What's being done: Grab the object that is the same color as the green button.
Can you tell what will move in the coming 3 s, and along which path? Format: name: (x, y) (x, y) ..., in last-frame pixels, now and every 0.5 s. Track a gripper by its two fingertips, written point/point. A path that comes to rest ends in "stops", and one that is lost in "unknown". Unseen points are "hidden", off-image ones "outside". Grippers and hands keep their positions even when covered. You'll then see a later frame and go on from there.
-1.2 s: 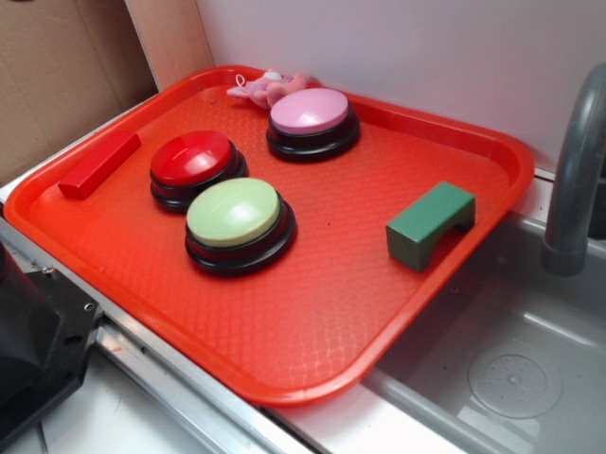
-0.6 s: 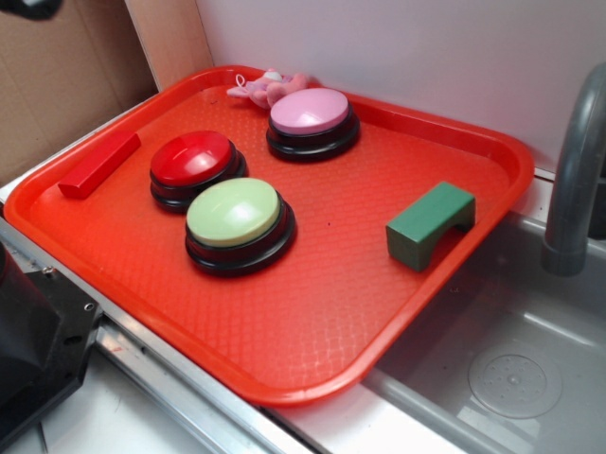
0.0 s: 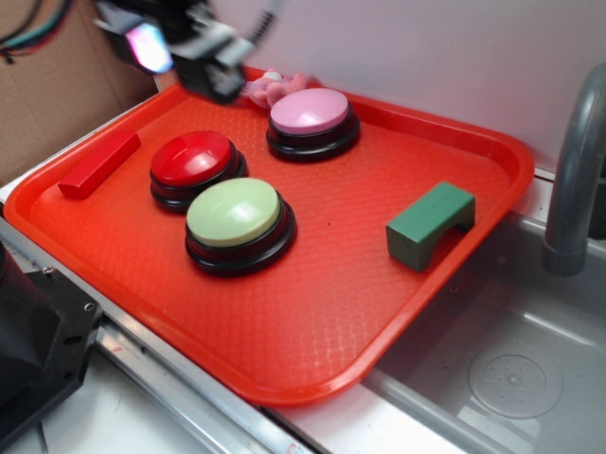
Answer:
green arch block: (430, 224) (430, 224) (430, 224) (430, 224) (432, 226) (374, 171) (340, 138)
robot's right gripper: (164, 74)/(218, 95) (300, 154)/(363, 181) (358, 209)/(426, 238) (382, 231)/(451, 262) (395, 241)/(448, 263) (368, 223)/(417, 243) (255, 122)/(304, 129)

